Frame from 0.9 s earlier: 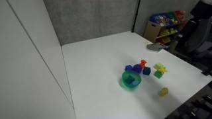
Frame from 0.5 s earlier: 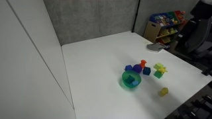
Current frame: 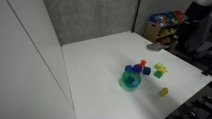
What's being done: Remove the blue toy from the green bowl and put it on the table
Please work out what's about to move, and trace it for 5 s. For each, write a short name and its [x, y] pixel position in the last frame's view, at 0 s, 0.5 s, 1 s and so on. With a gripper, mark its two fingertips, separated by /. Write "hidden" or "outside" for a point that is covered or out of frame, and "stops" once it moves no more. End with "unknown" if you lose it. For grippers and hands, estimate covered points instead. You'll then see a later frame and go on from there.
gripper: [178, 36]/[173, 42] [166, 45]/[160, 50] [157, 59]/[151, 65] [146, 69]/[140, 75] [141, 75]/[134, 80] [139, 77]/[131, 81] [139, 77]/[130, 81] [141, 81]/[131, 84] [141, 82]/[132, 85] [140, 82]/[132, 85] [137, 82]/[133, 83]

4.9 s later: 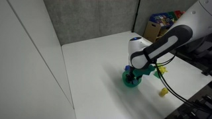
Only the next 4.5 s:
light blue toy figure: [133, 82] [132, 76] [131, 69] [134, 59] [144, 56] [151, 61] [157, 76] [161, 84] stops
gripper: [137, 82]/[133, 84] [136, 79]/[132, 81] [135, 70]/[131, 71] [137, 58]/[133, 59] [147, 55]/[143, 55] [154, 61]/[150, 62] [156, 57]/[147, 59] [155, 50]/[146, 52] [158, 39]/[149, 42] [174, 31]/[163, 34]

